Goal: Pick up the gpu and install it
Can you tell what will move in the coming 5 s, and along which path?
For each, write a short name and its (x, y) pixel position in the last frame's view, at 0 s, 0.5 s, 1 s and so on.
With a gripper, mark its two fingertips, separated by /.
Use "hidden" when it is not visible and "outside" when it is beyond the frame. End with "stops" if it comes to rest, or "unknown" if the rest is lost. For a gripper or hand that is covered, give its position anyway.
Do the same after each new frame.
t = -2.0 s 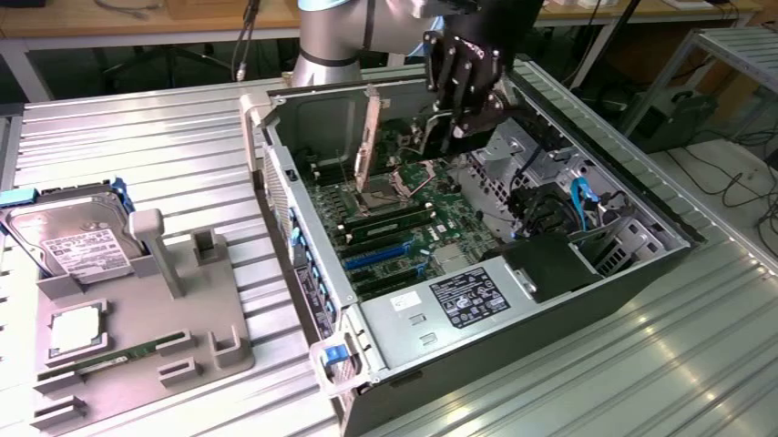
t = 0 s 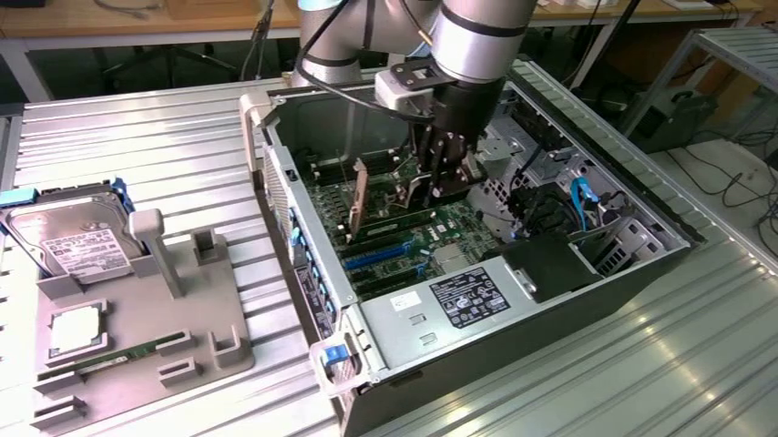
graphics card with metal bracket: (410, 193) (405, 198) (401, 203) (397, 209) (392, 214) (391, 217) (390, 220) (388, 224) (385, 227) stops
gripper: (425, 193)/(432, 202) (420, 196)/(427, 206) (416, 201)/(423, 211) (412, 207)/(418, 217) (404, 213)/(410, 223) (404, 215)/(410, 226) (403, 217)/(409, 228) (401, 220)/(407, 230) (397, 223)/(403, 234) (396, 227)/(401, 238) (395, 229)/(400, 240)

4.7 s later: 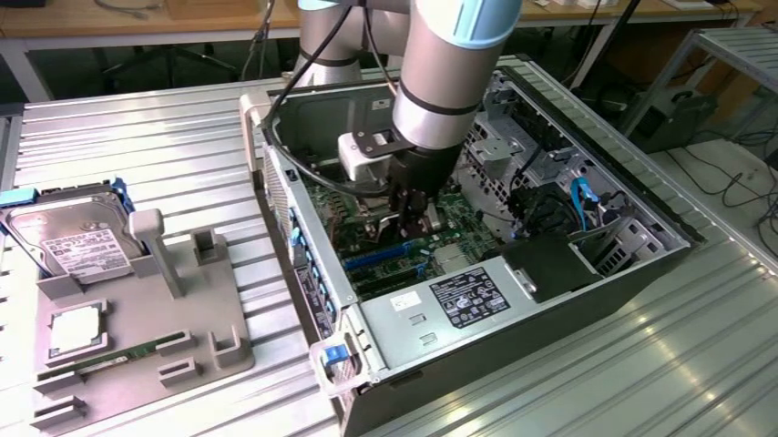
graphics card with metal bracket: (383, 231) (382, 233) (381, 235) (379, 238) (377, 240) (377, 240) (377, 240) (376, 241) stops
gripper: (396, 228)/(401, 239) (395, 231)/(400, 242) (392, 234)/(398, 245) (390, 236)/(396, 247) (389, 239)/(395, 249) (388, 240)/(394, 250) stops

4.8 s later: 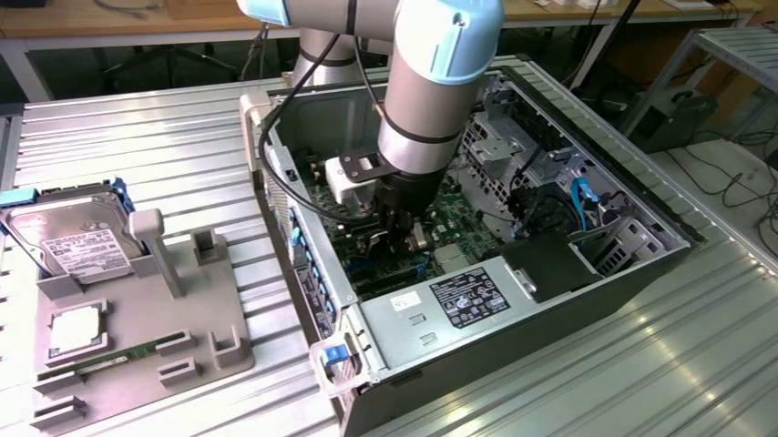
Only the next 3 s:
gripper: (385, 244)/(390, 254) (384, 245)/(390, 256) (383, 248)/(389, 259) (383, 248)/(389, 259) (383, 248)/(388, 259) (383, 242)/(391, 257) (387, 225)/(395, 240)

